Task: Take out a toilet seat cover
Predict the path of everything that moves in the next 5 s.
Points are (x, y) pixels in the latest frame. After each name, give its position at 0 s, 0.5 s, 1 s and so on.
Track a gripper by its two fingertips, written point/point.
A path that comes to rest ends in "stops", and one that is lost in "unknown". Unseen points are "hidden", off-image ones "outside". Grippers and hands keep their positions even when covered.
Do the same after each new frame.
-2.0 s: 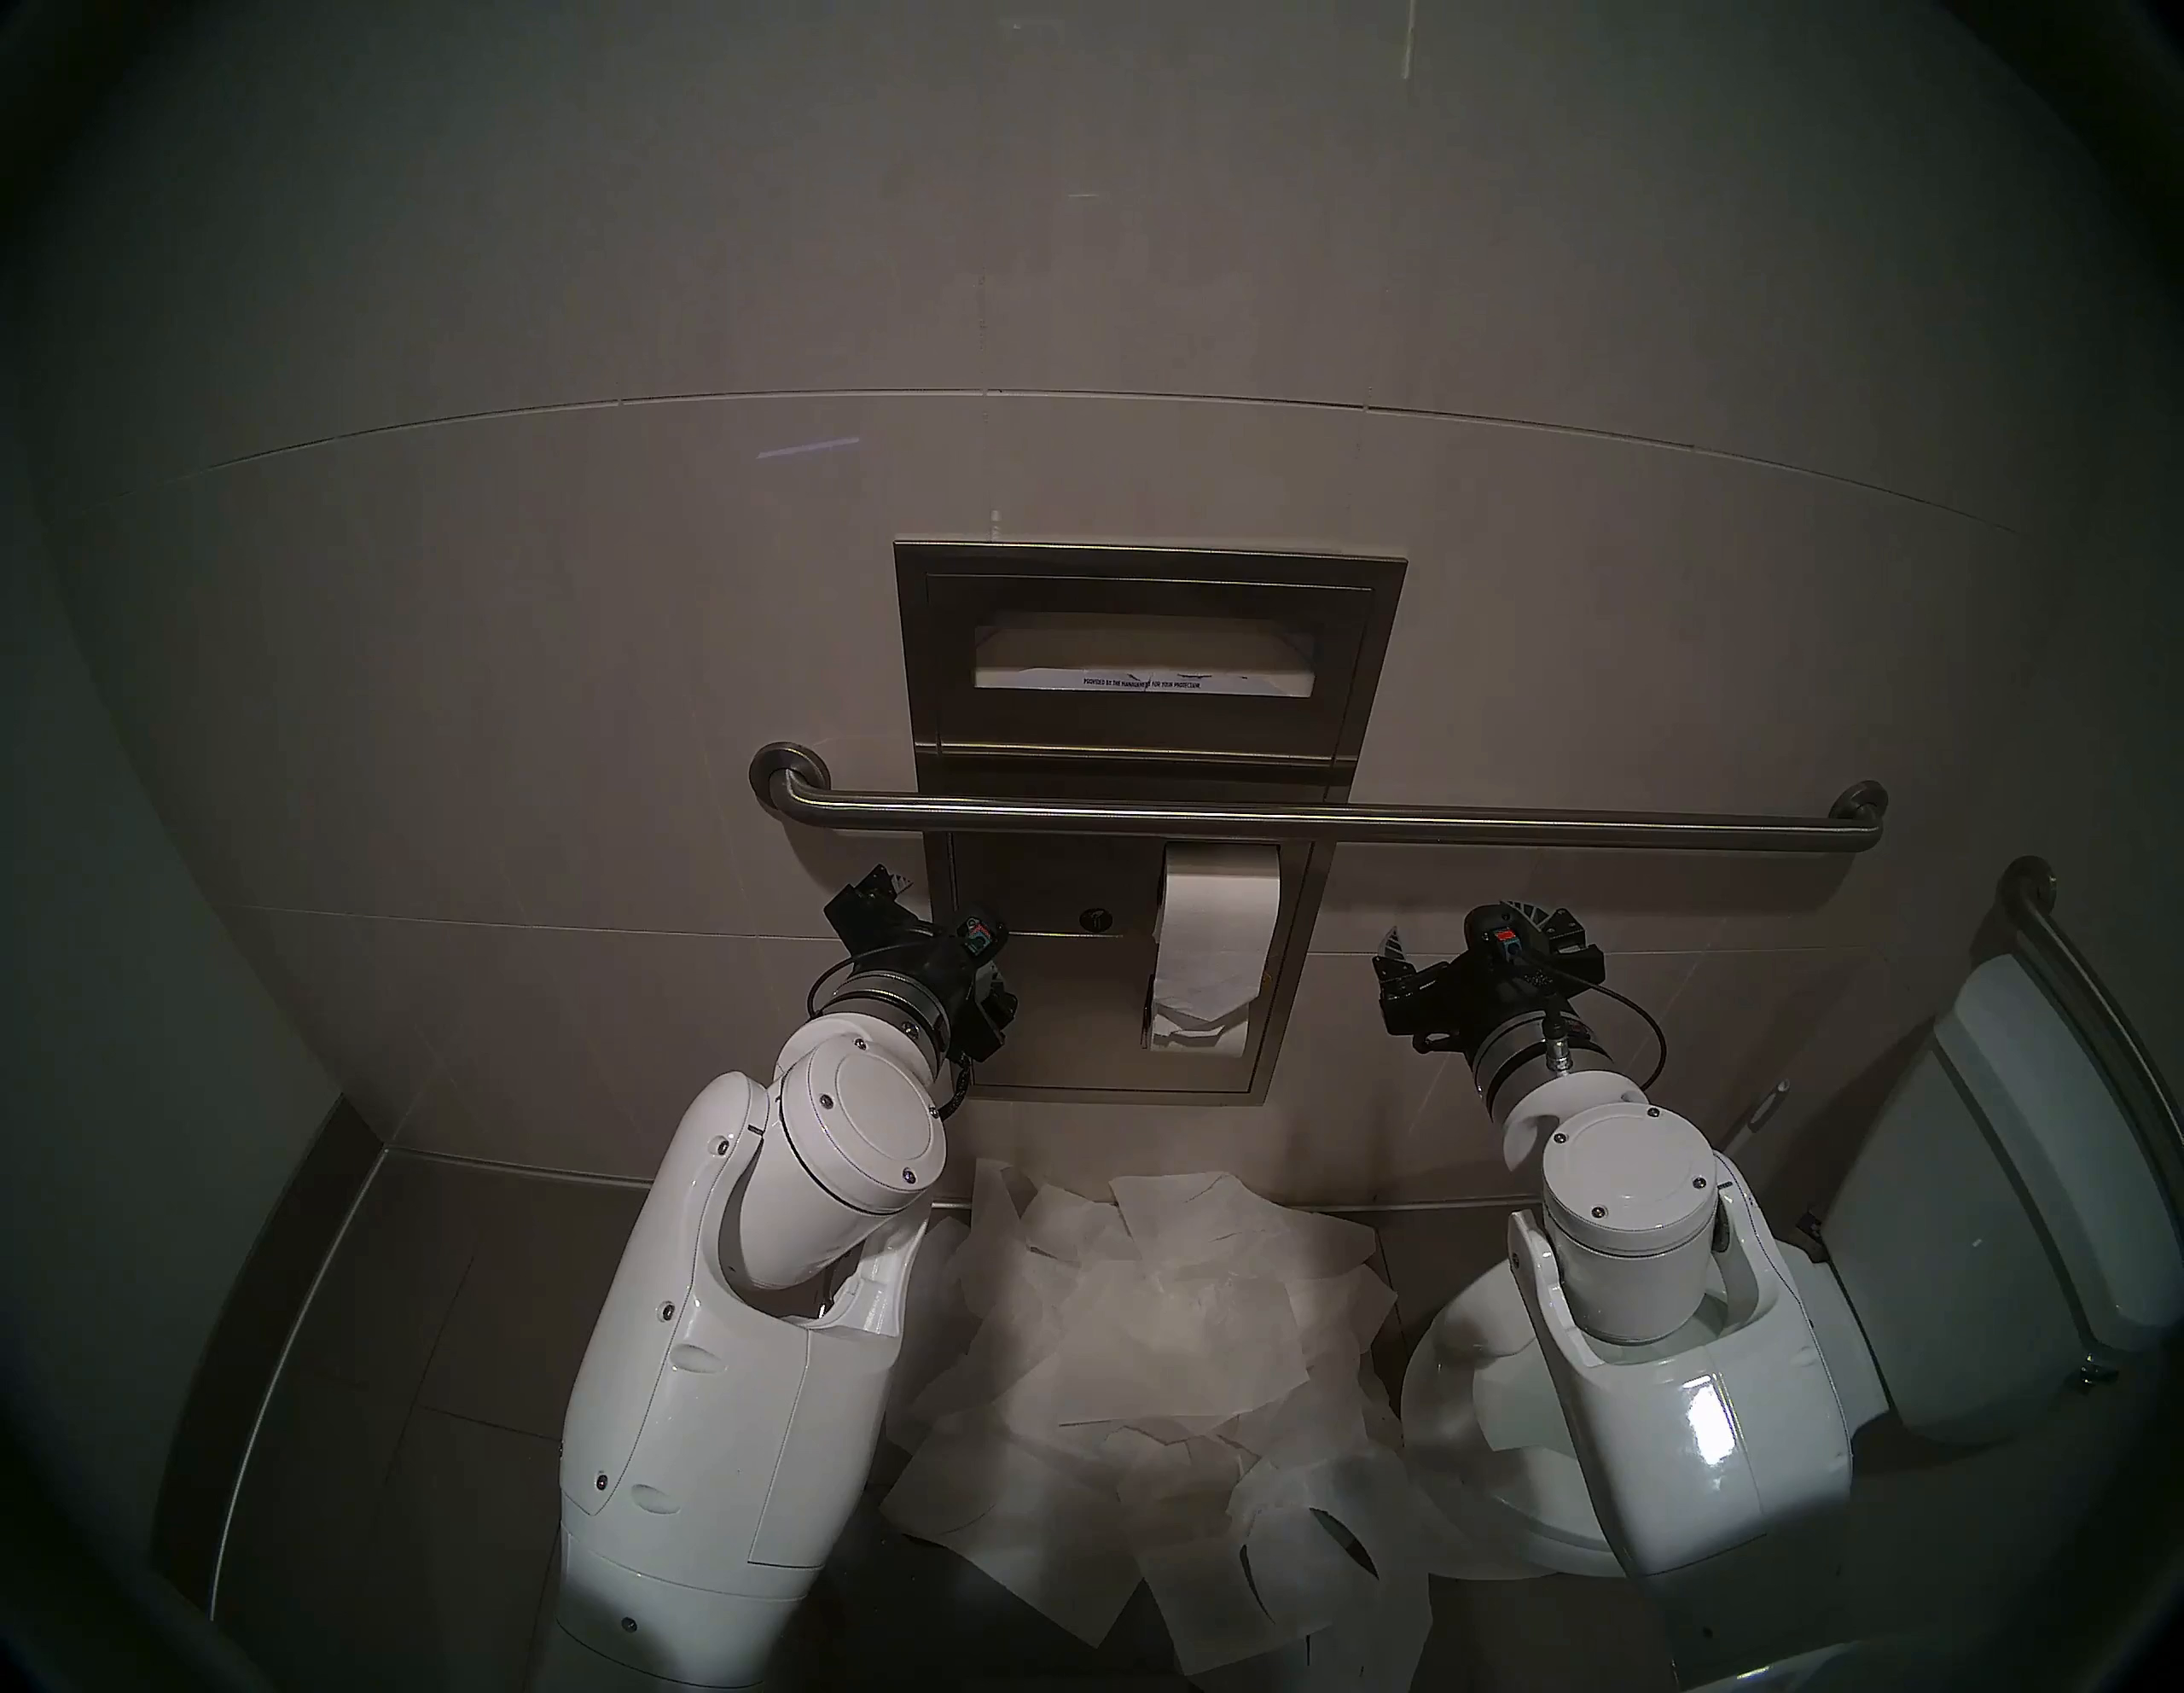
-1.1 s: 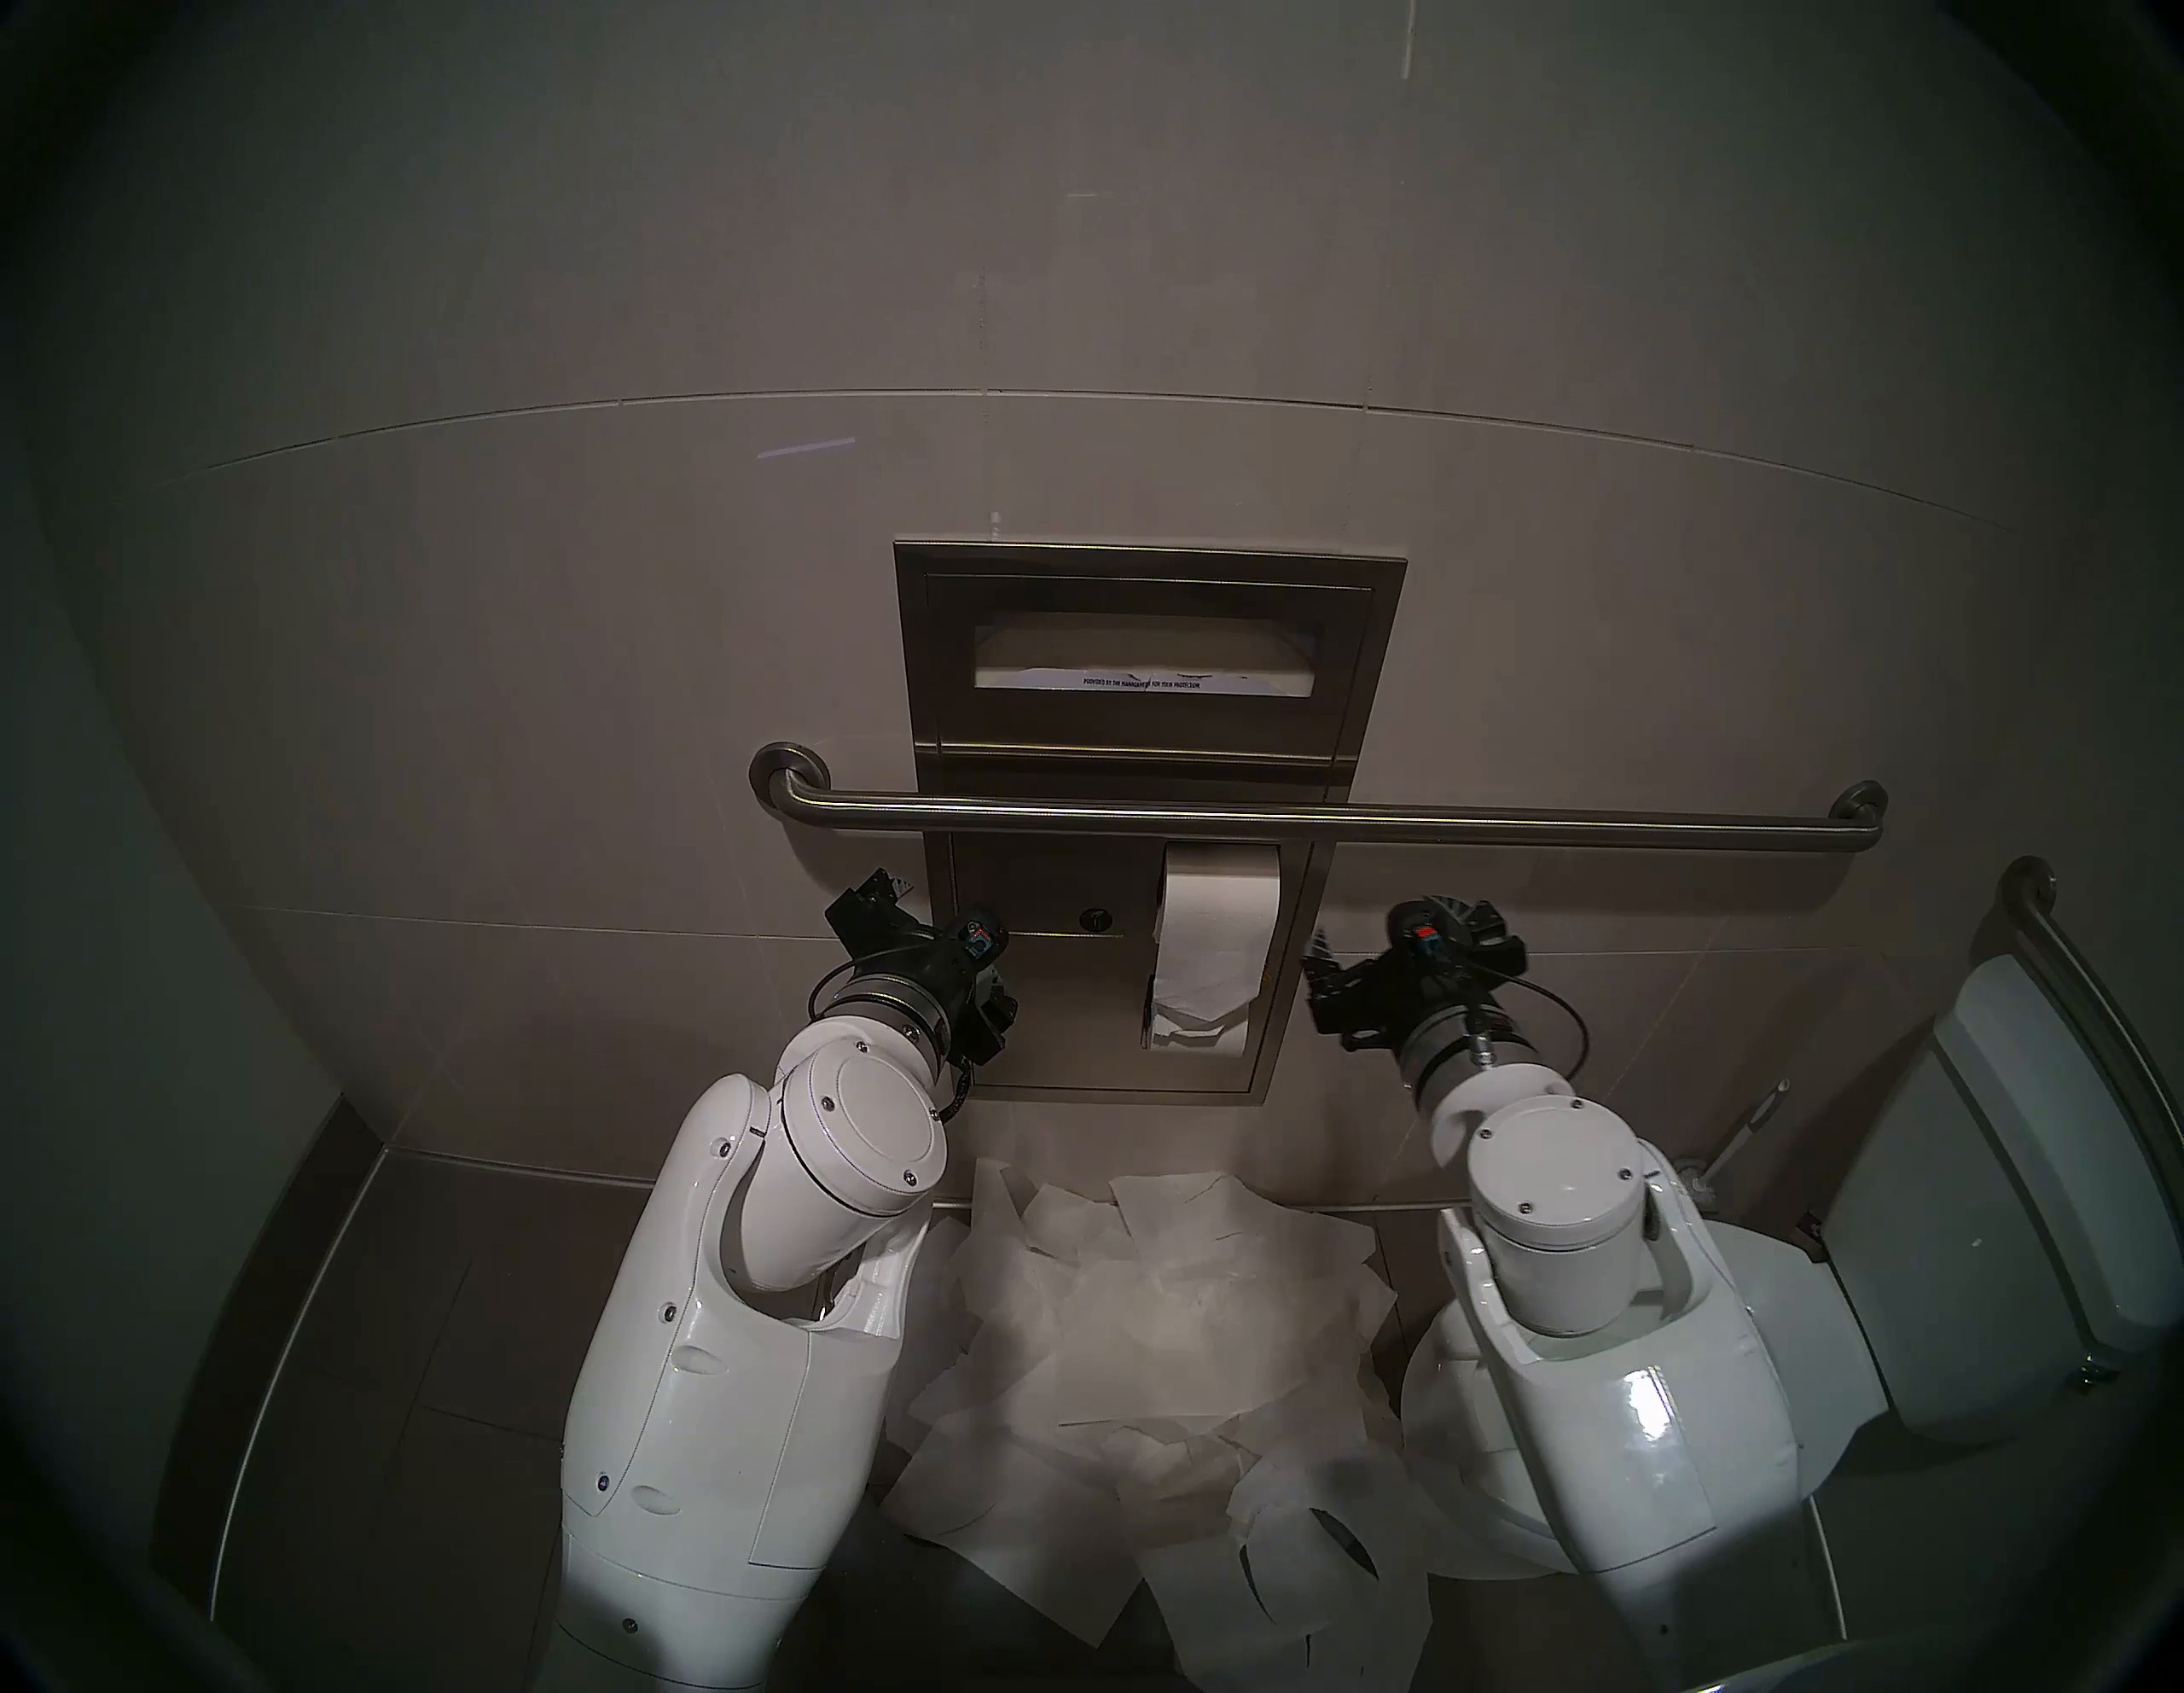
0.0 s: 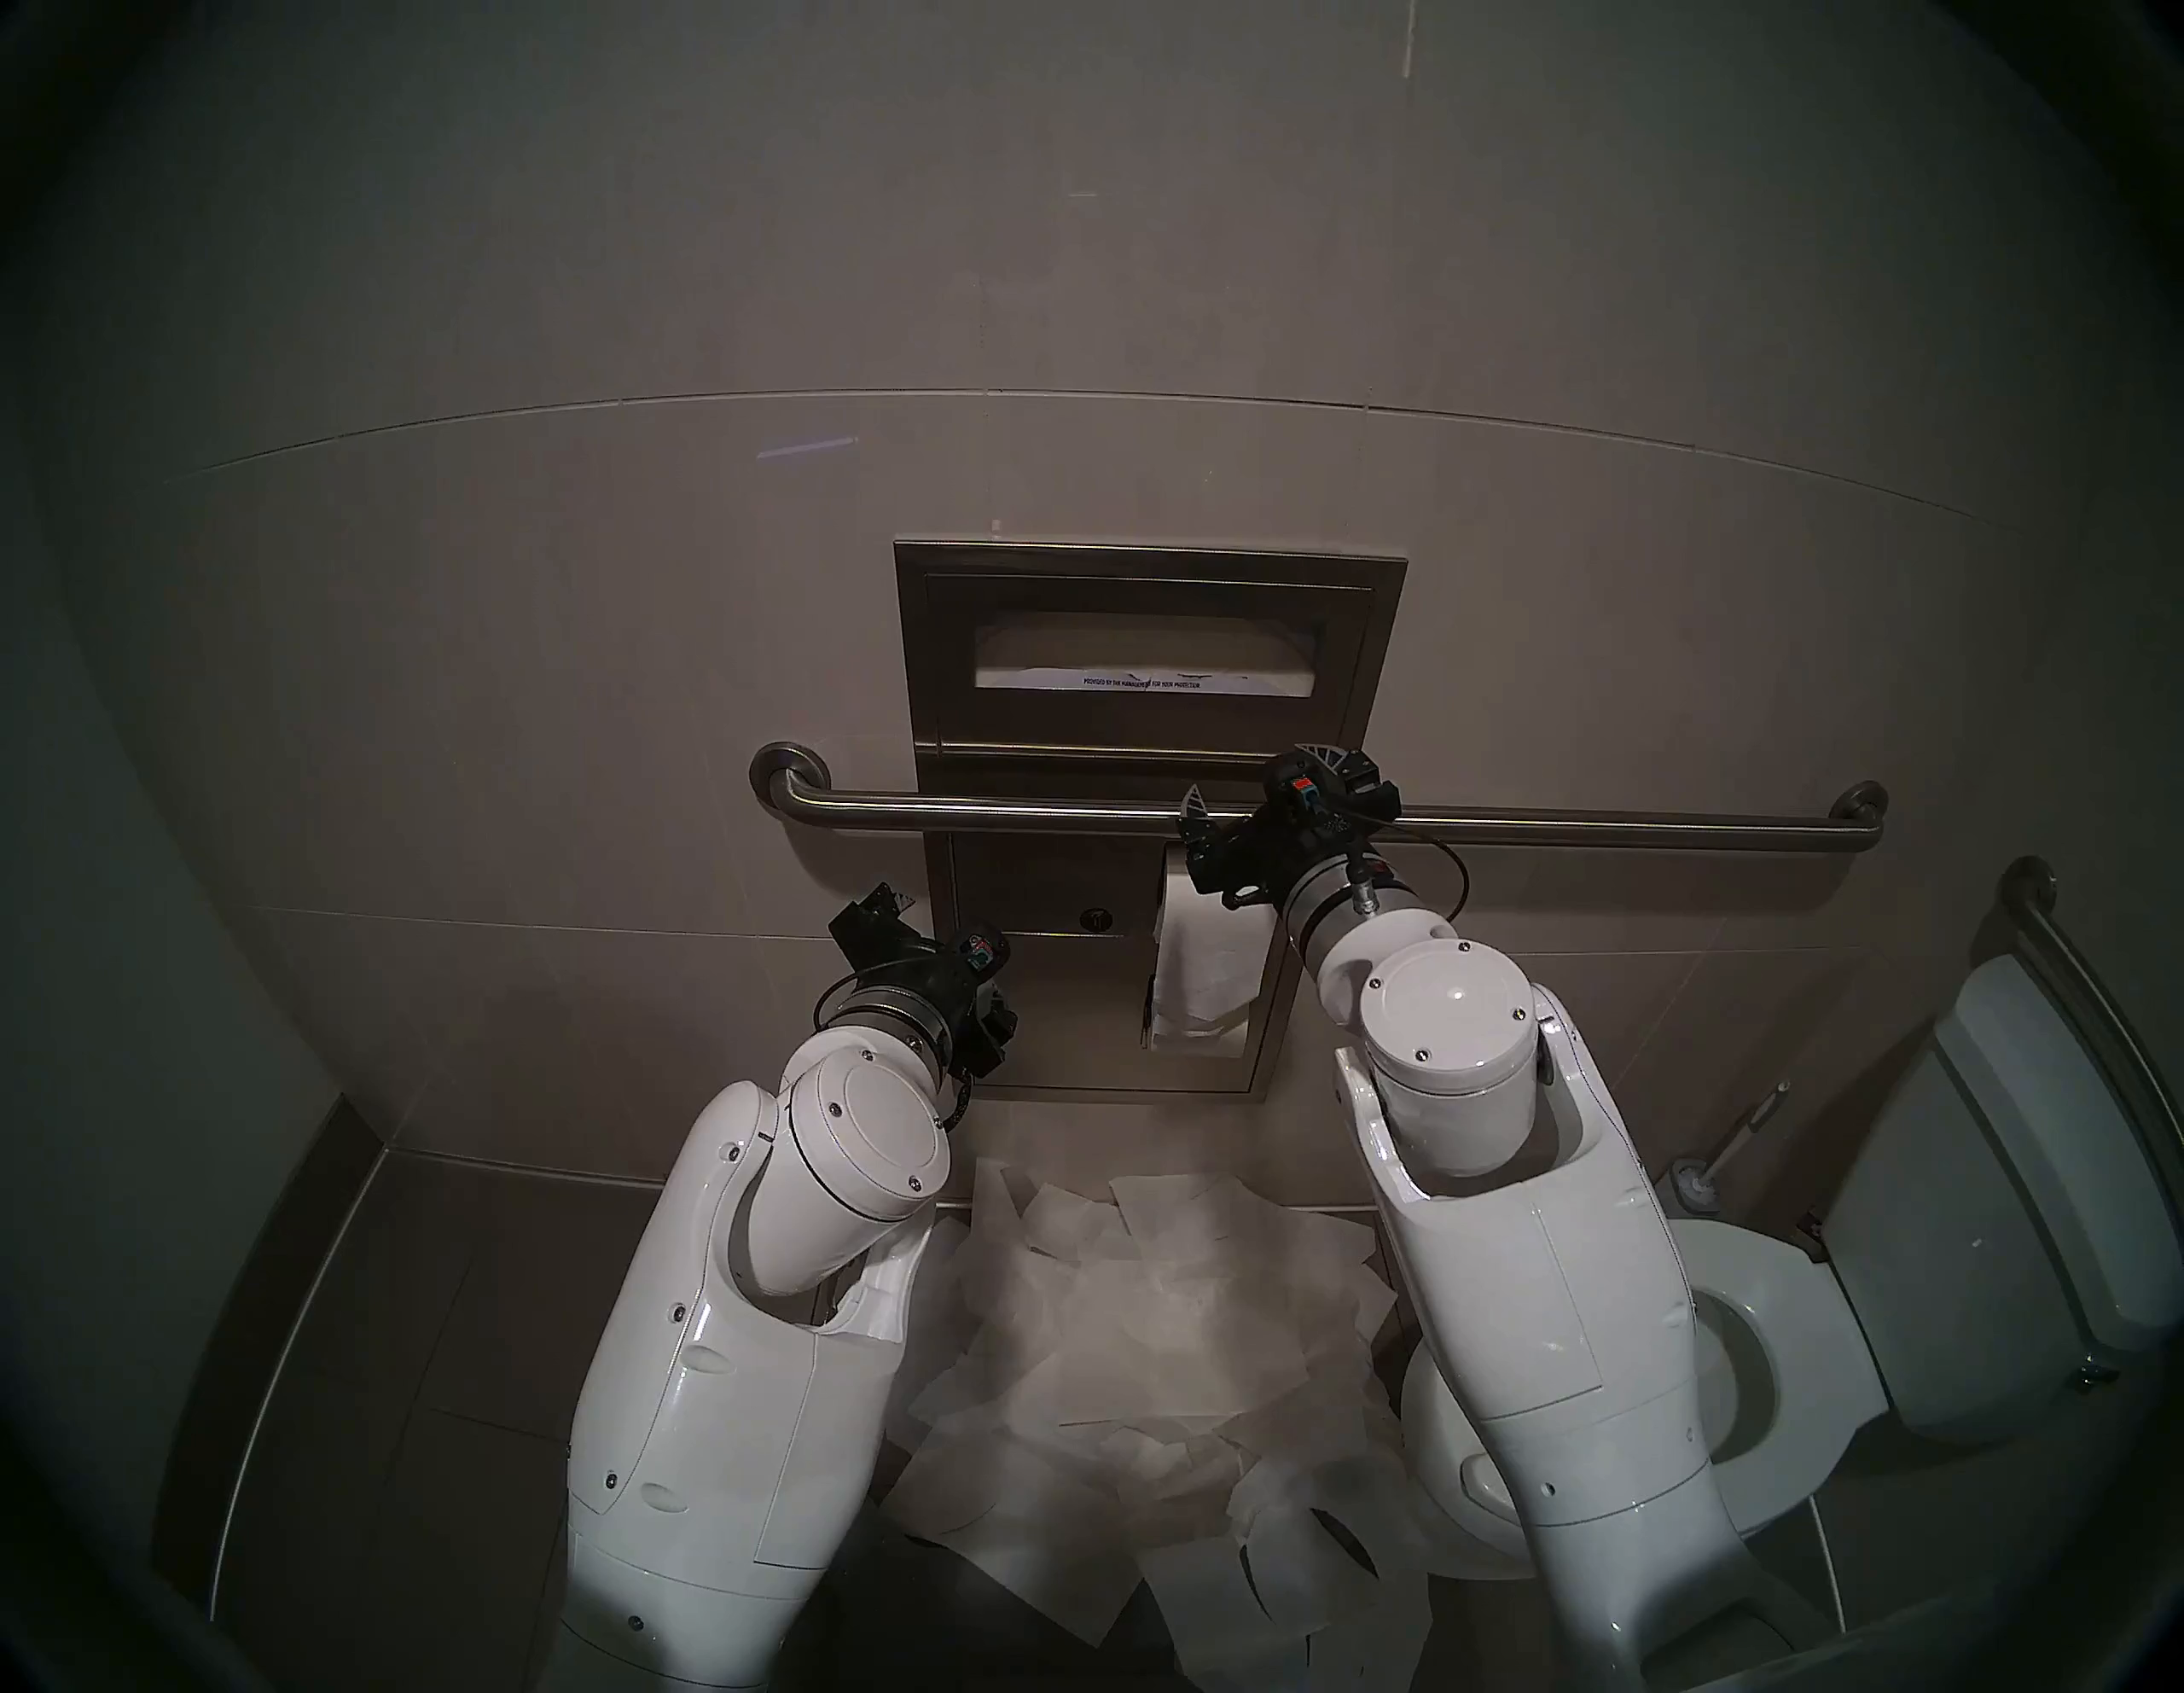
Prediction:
robot's left gripper: (904, 917)/(977, 992) (904, 917)/(977, 992) (905, 922)/(977, 997) (906, 936)/(977, 1010) (908, 948)/(977, 1022) stops
robot's right gripper: (1312, 772)/(1213, 811) (1294, 739)/(1198, 778) (1280, 720)/(1189, 759) (1278, 697)/(1190, 736) (1270, 684)/(1185, 721) (1266, 654)/(1182, 690) (1252, 639)/(1169, 671) (1246, 637)/(1164, 664) (1240, 635)/(1160, 656) stops

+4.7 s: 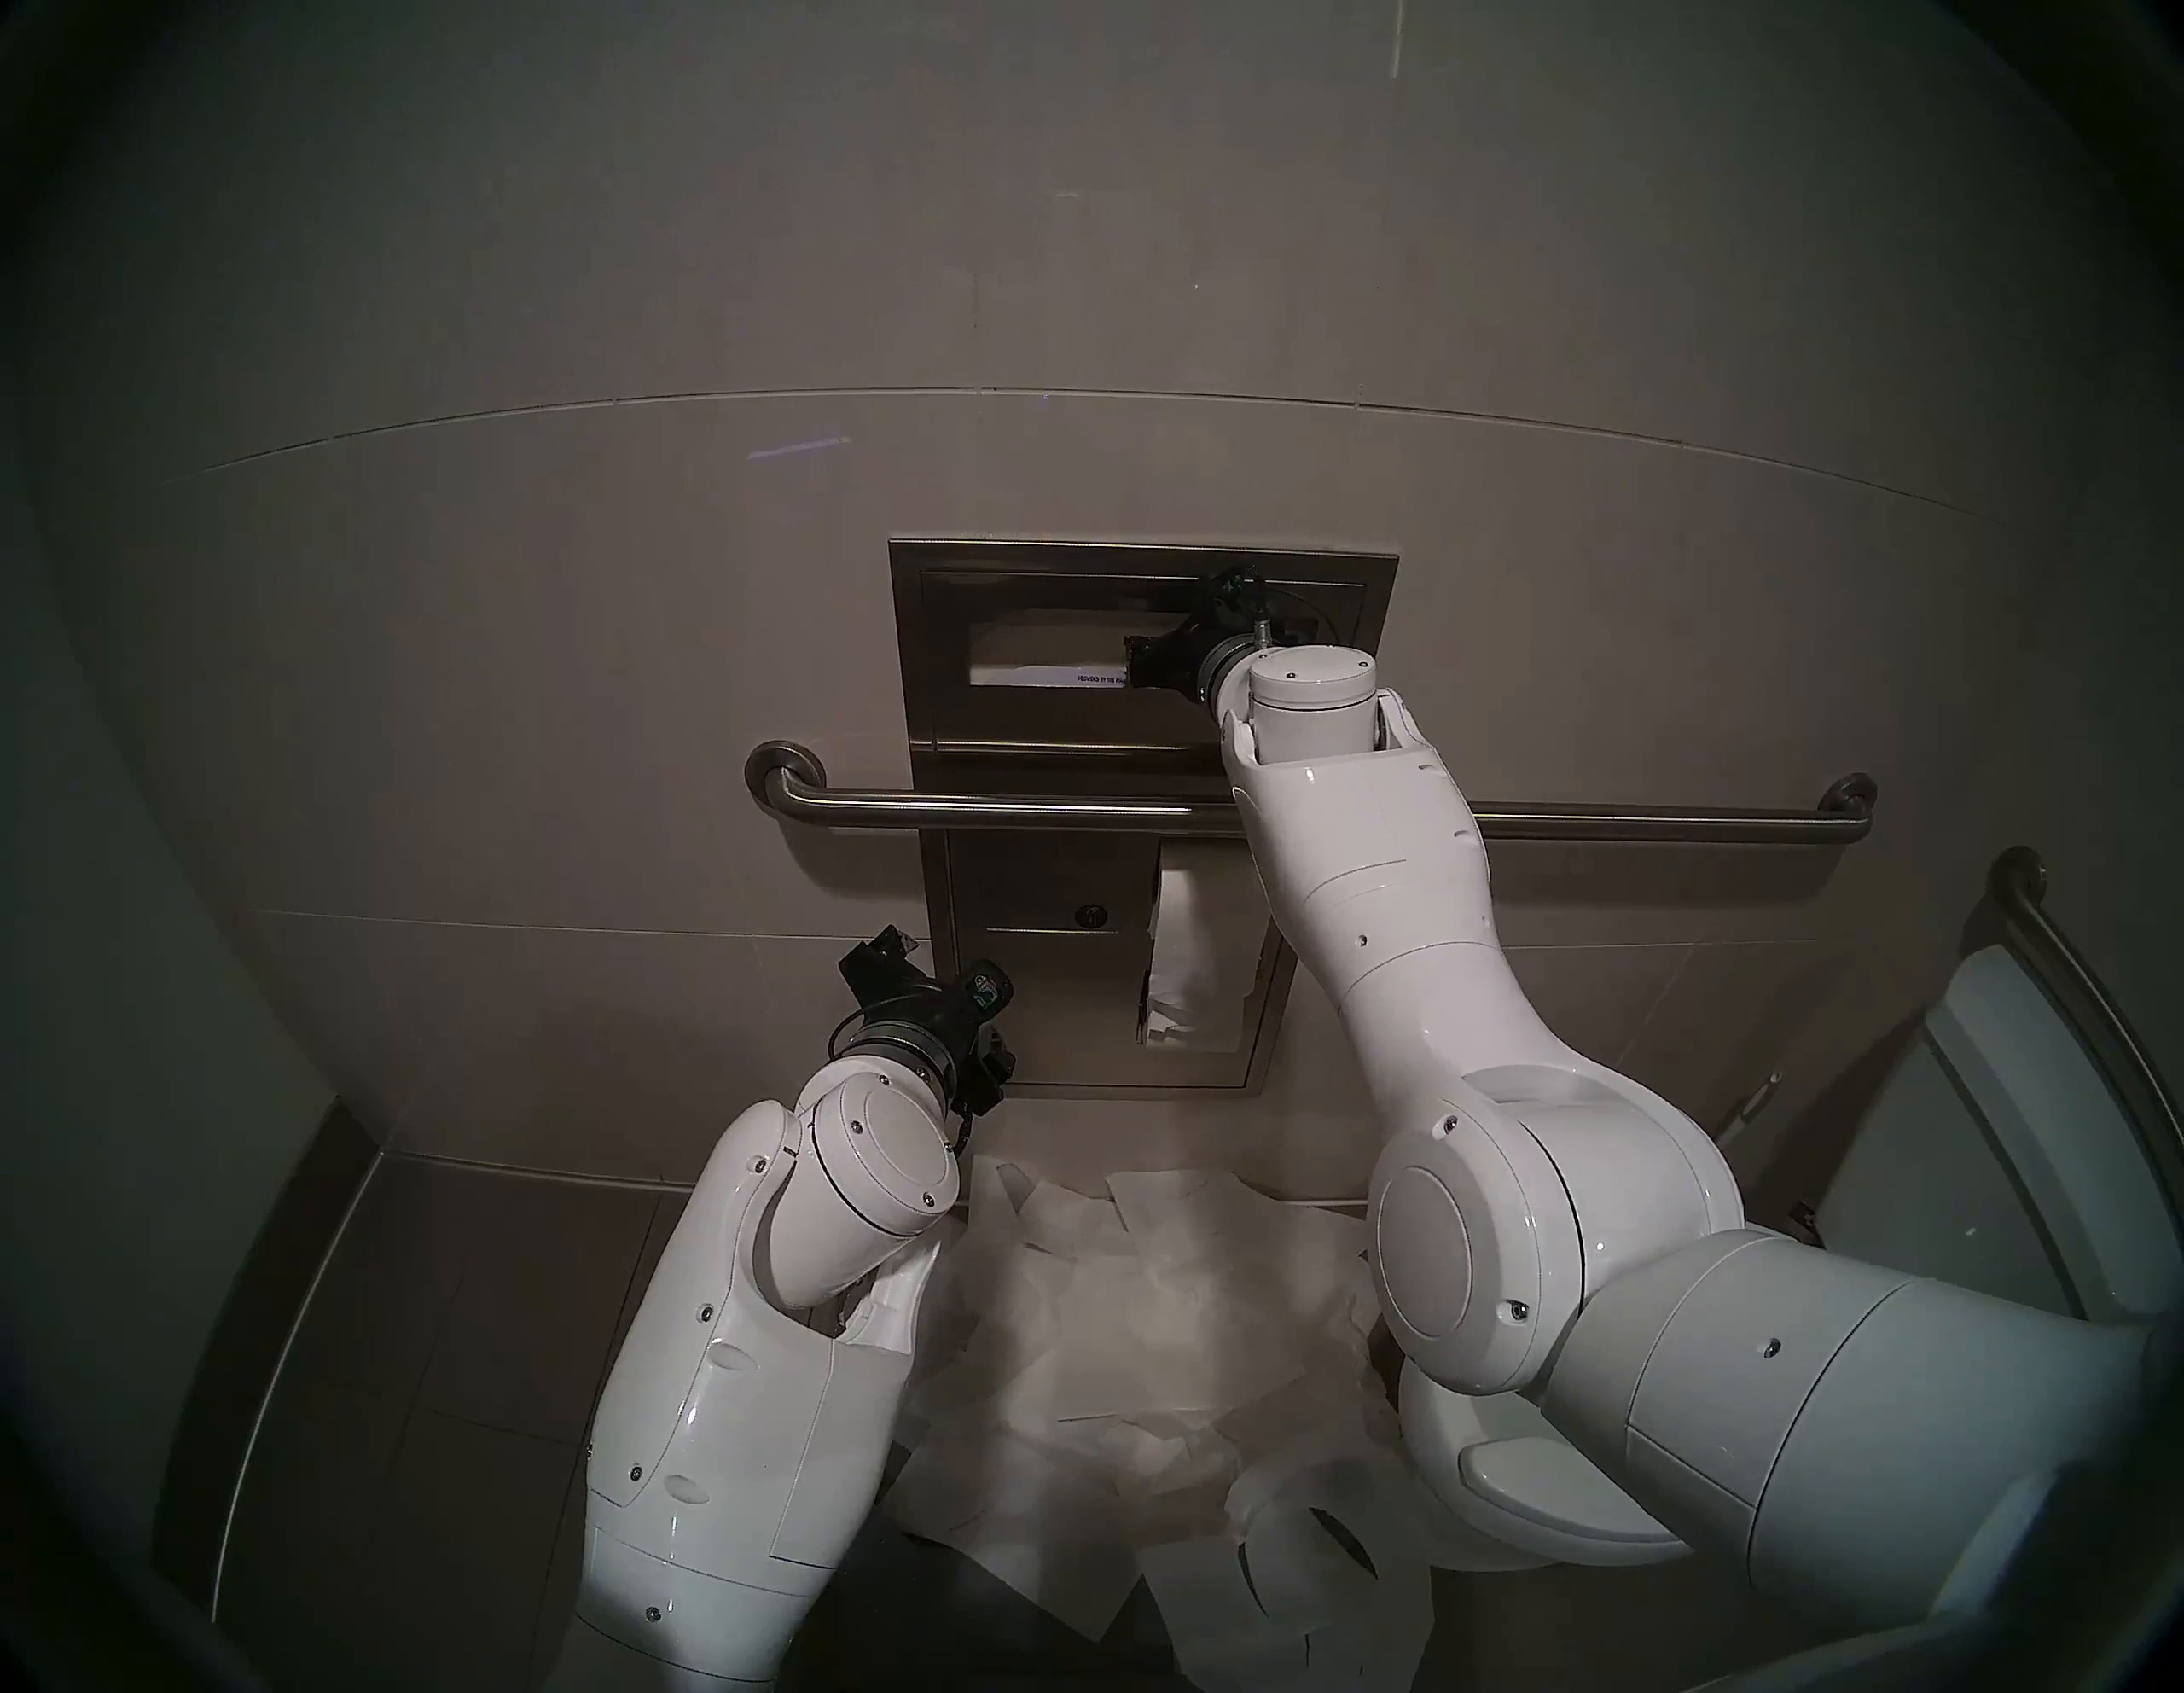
robot's left gripper: (909, 959)/(977, 1033) (909, 959)/(977, 1034) (909, 957)/(977, 1032) (908, 939)/(977, 1013) (906, 917)/(977, 992) stops
robot's right gripper: (1233, 633)/(1153, 644) (1230, 644)/(1150, 650) (1186, 639)/(1183, 639) (1137, 663)/(1135, 663) (1122, 665)/(1120, 666) (1124, 663)/(1122, 663) (1164, 615)/(1162, 615) (1170, 617)/(1168, 617) (1159, 649)/(1157, 649) (1154, 702)/(1151, 701) (1140, 791)/(1138, 791)

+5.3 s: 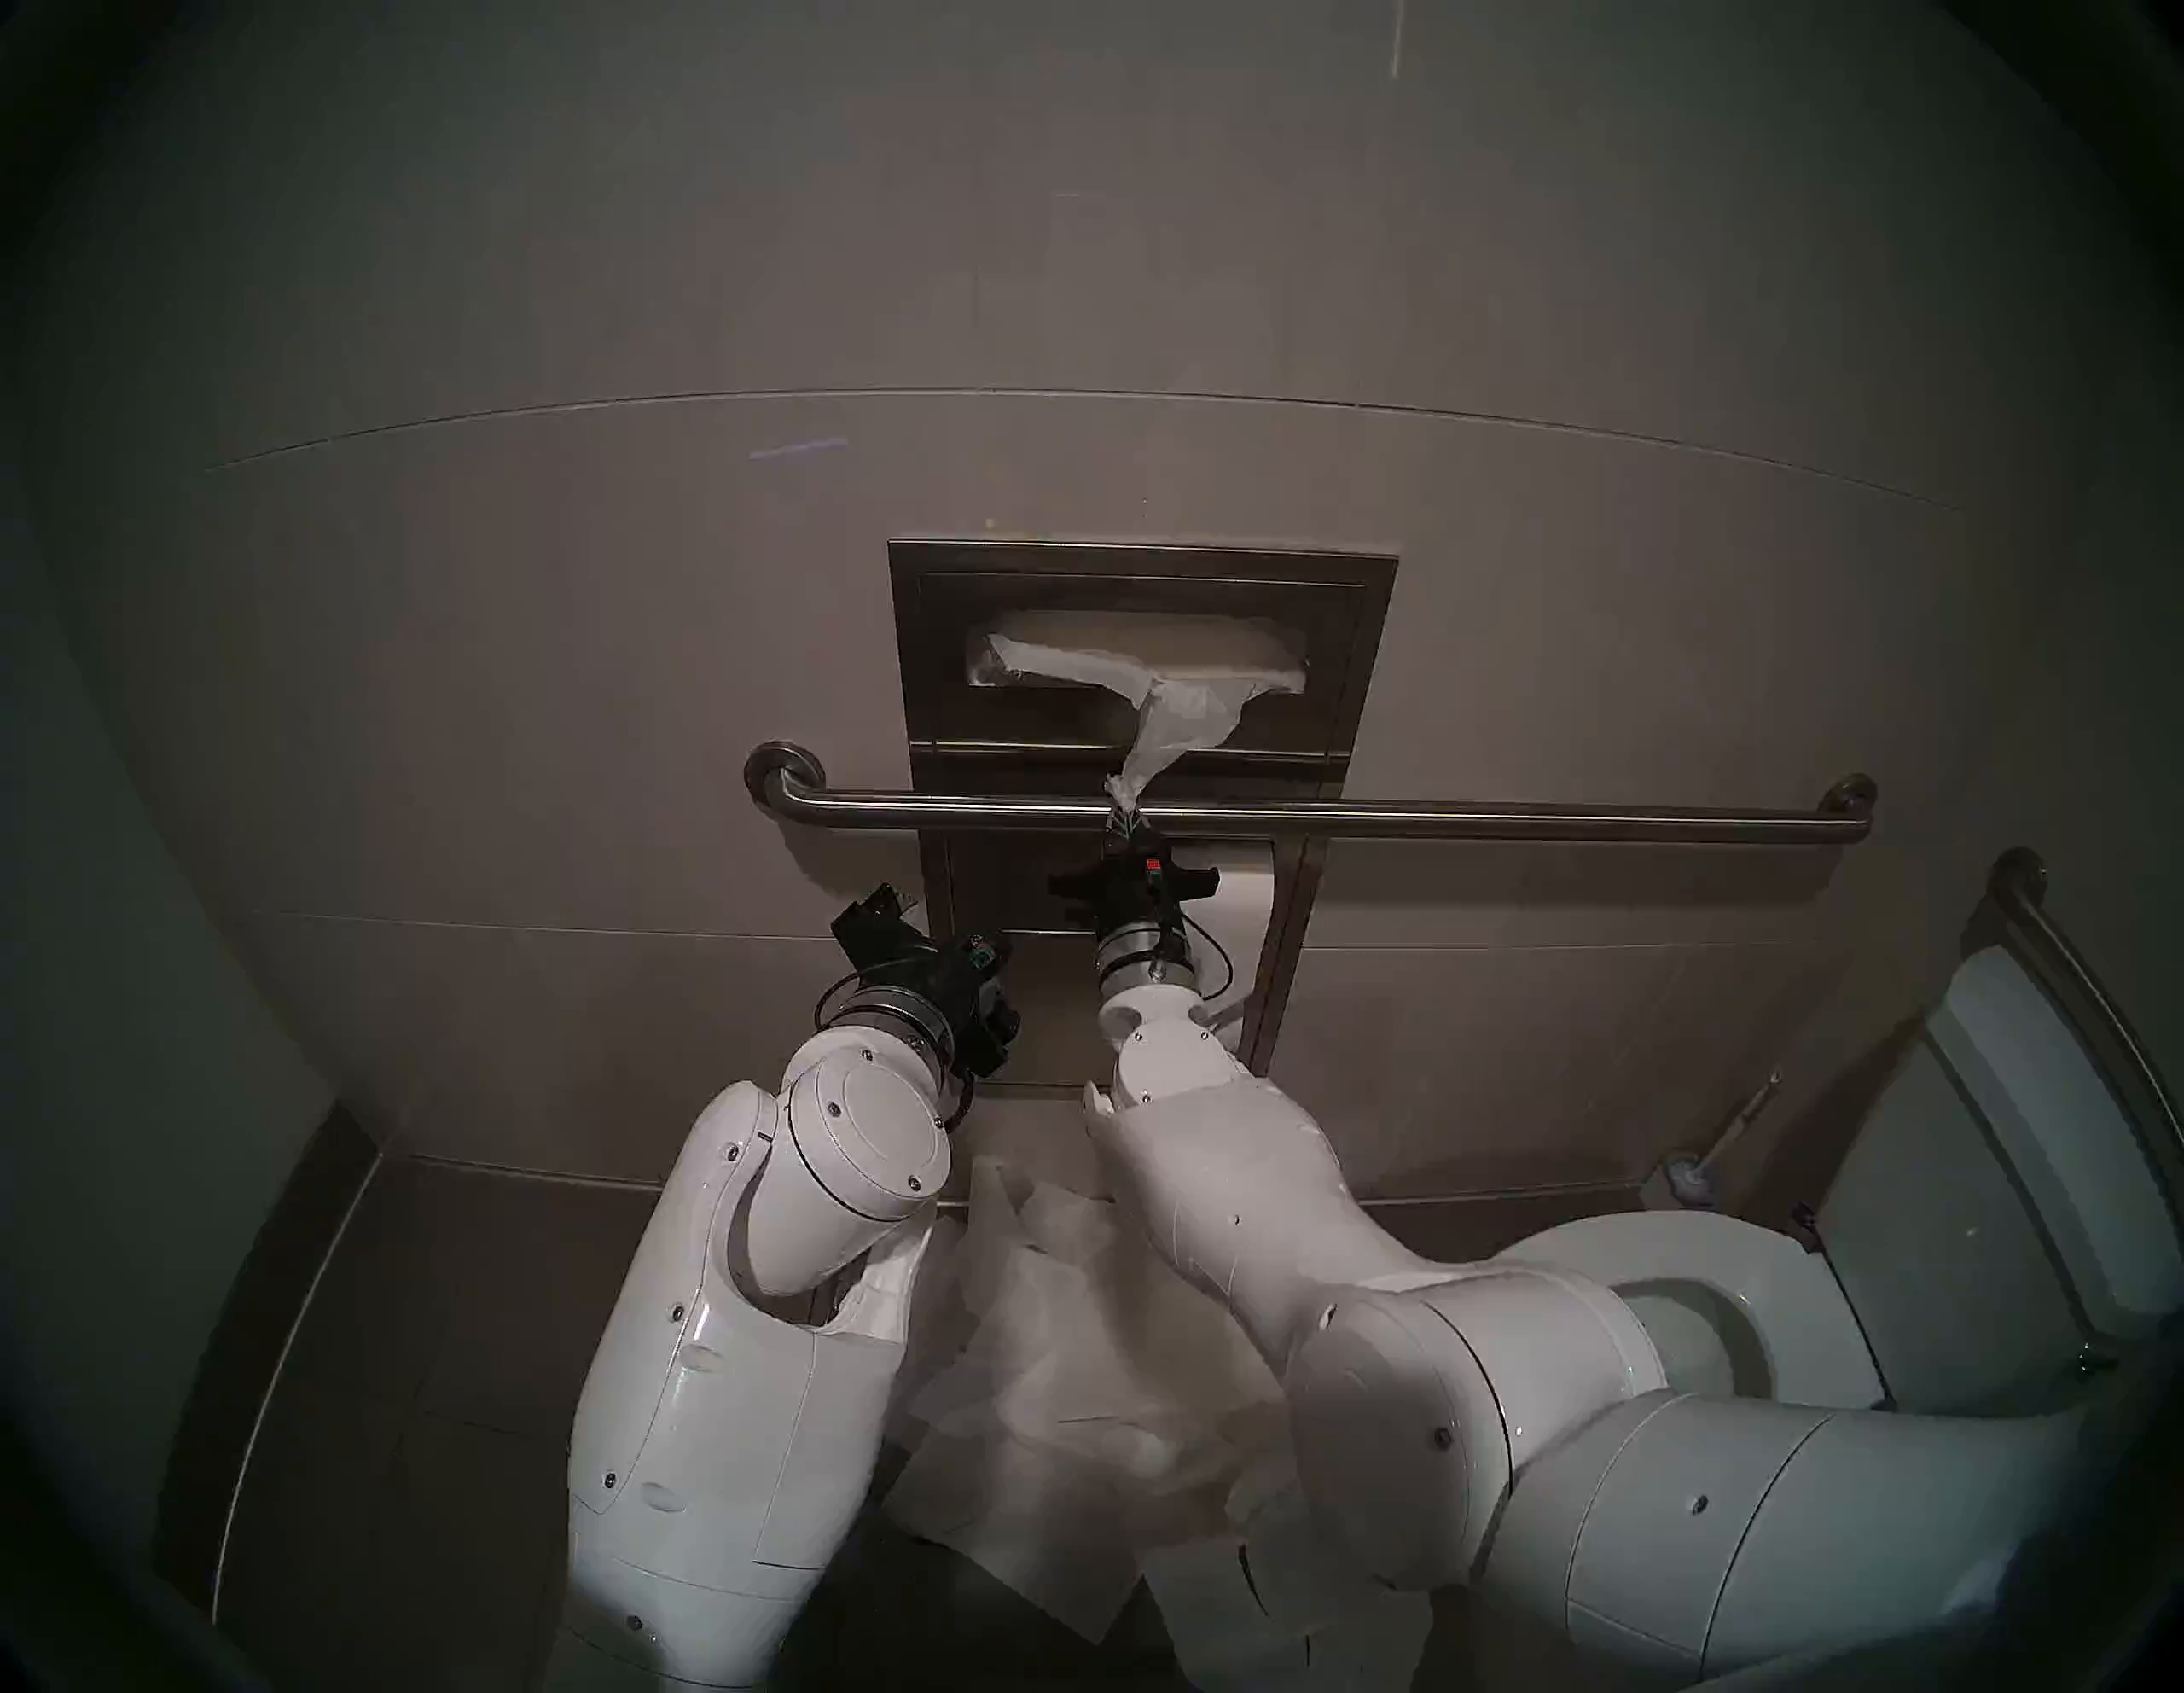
robot's left gripper: (907, 917)/(981, 991) (907, 917)/(981, 991) (907, 917)/(981, 991) (907, 916)/(981, 990) (906, 913)/(980, 987) (906, 910)/(980, 984) (905, 908)/(980, 982) (865, 882)/(939, 956) (874, 878)/(943, 957) stops
robot's right gripper: (1126, 827)/(1124, 827) (1169, 820)/(1167, 820) (1284, 734)/(1282, 734) (1295, 736)/(1292, 736) (1215, 747)/(1212, 747) (1214, 758)/(1211, 758) (1220, 763)/(1218, 763) (1223, 774)/(1220, 774) (1271, 776)/(1164, 789) stops

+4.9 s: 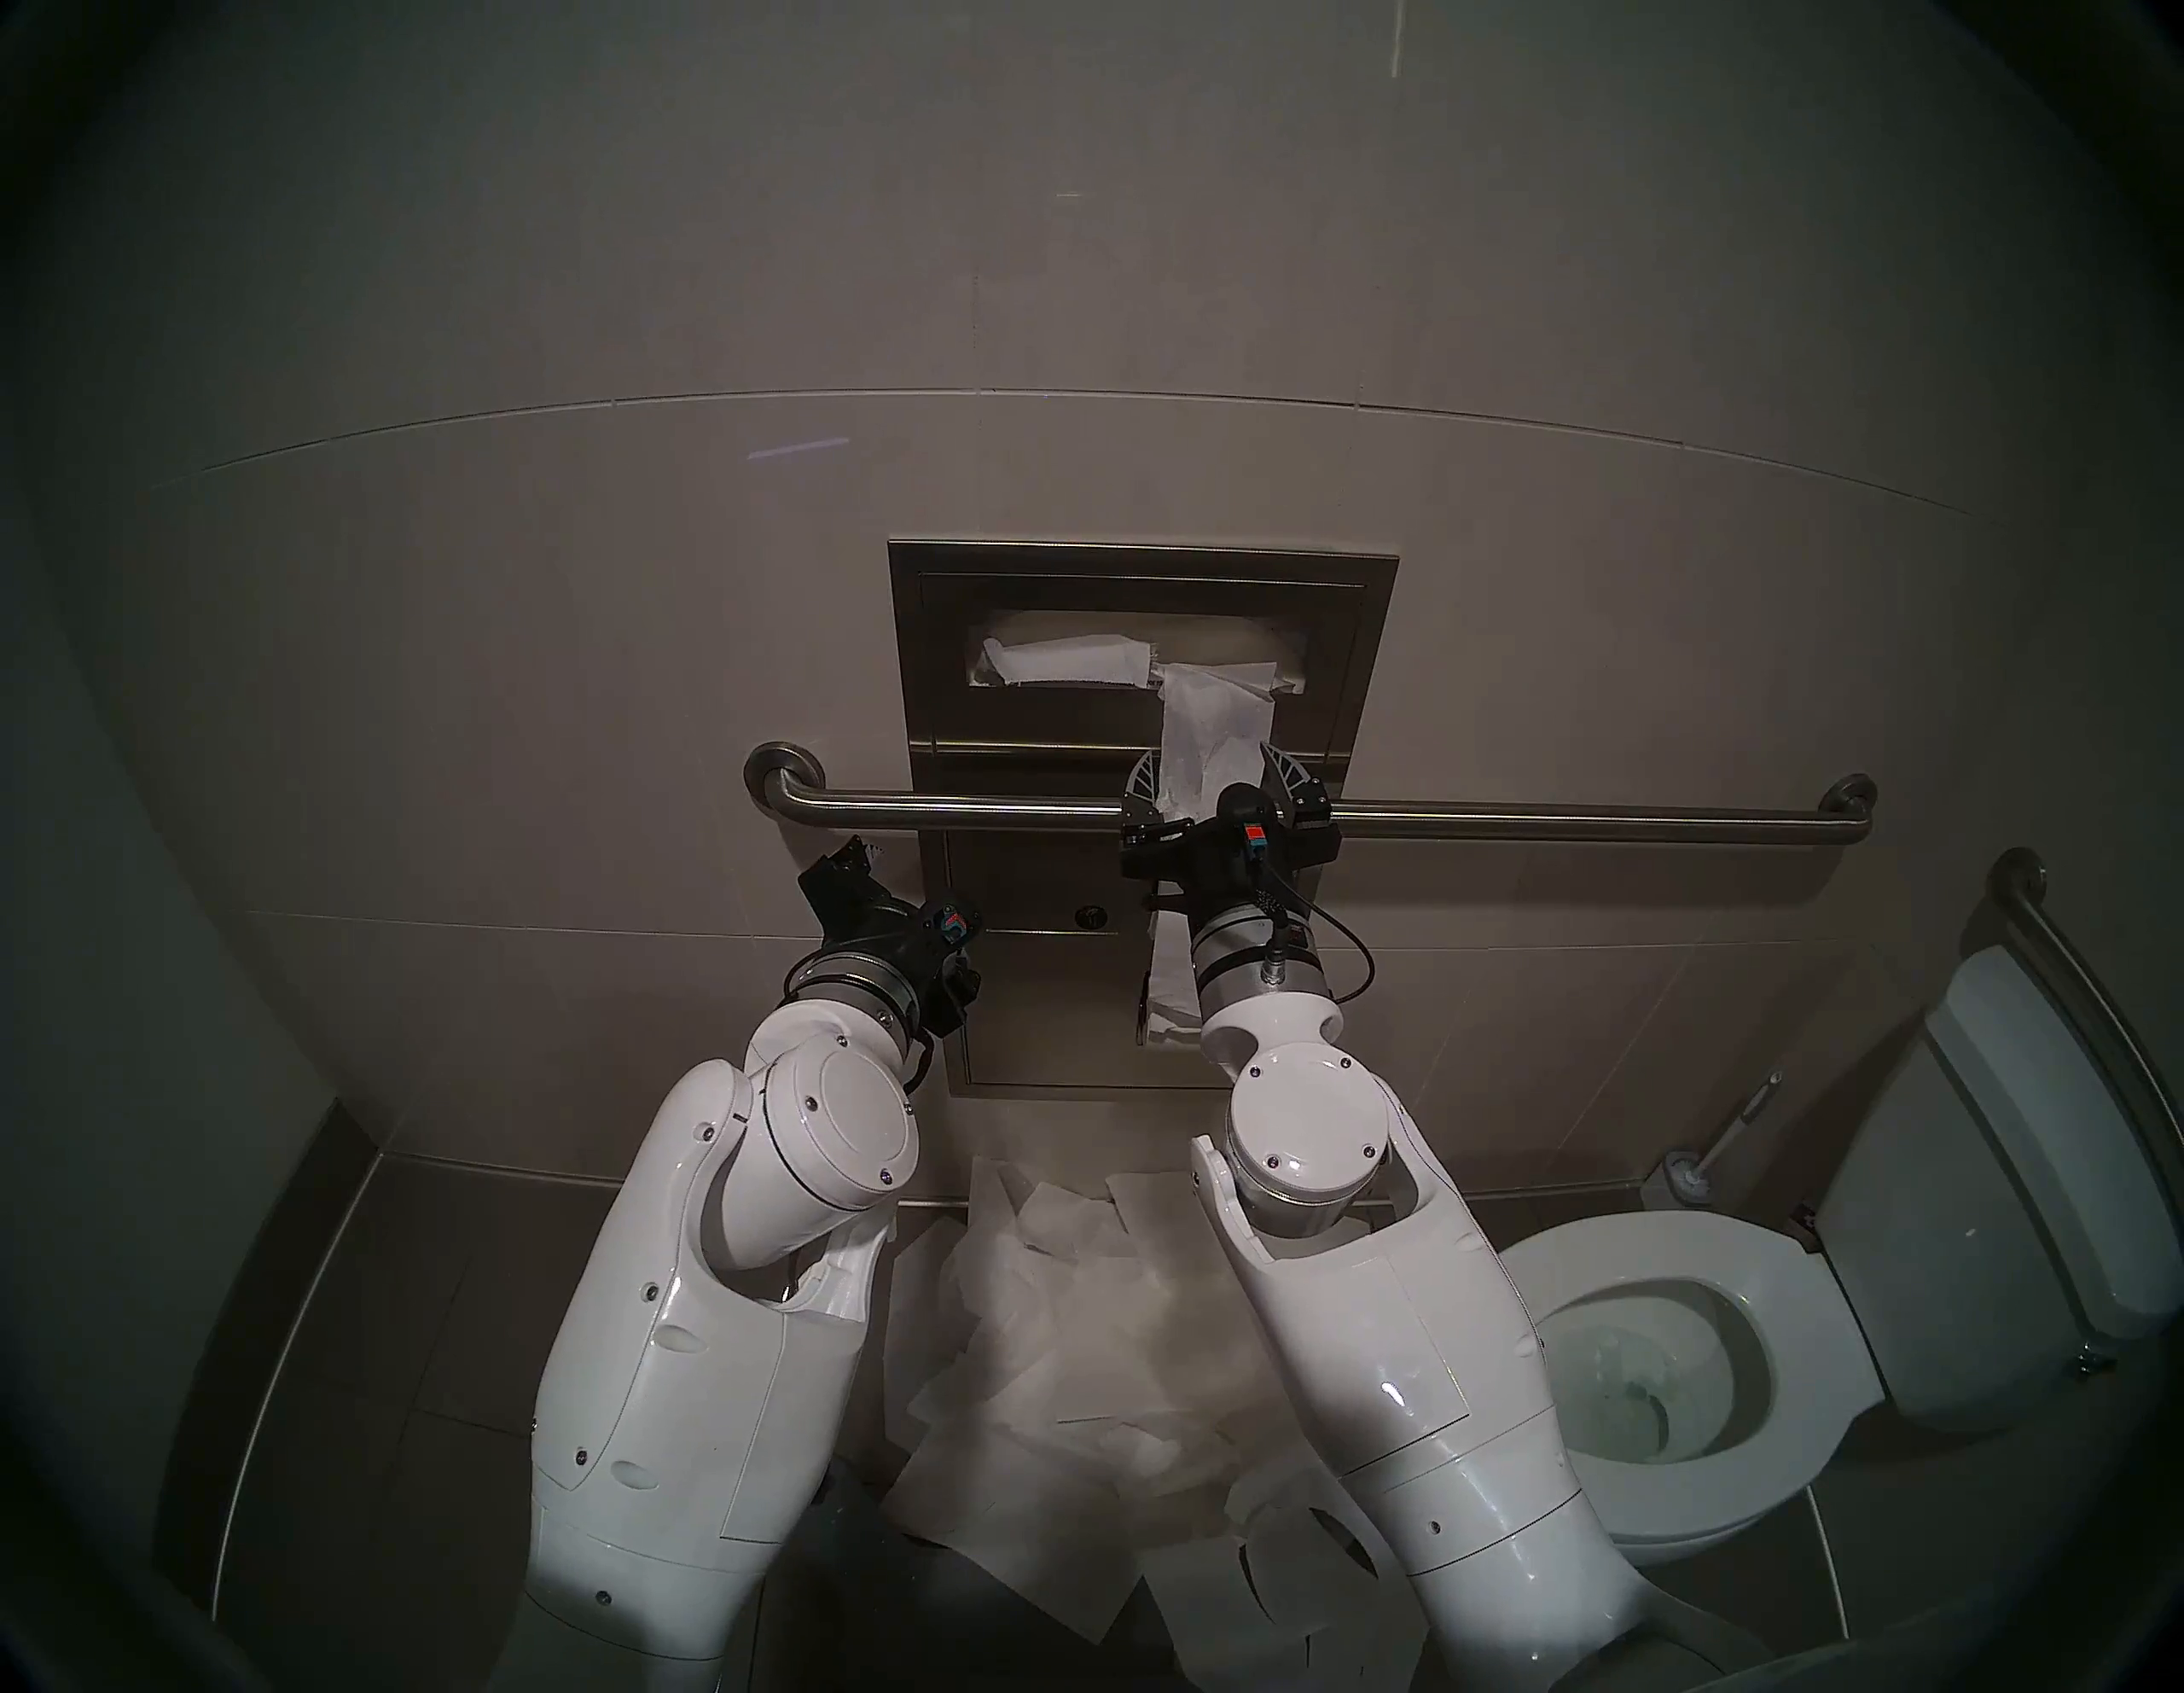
robot's left gripper: (873, 869)/(942, 948) (888, 813)/(941, 895) (948, 749)/(983, 835) (961, 689)/(990, 775) (968, 665)/(997, 750) (956, 621)/(989, 706) (984, 631)/(1009, 716) (997, 600)/(1016, 687) (1000, 602)/(1020, 687) (1014, 627)/(1037, 708) (1028, 655)/(1028, 658)
robot's right gripper: (1268, 782)/(1160, 790) (1254, 787)/(1145, 796) (1233, 792)/(1125, 803) (1228, 794)/(1120, 807) (1235, 801)/(1127, 813) (1255, 810)/(1144, 821) (1293, 819)/(1181, 826) (1298, 821)/(1185, 827) (1321, 811)/(1205, 813) (1308, 813)/(1192, 817) (1300, 817)/(1184, 822)

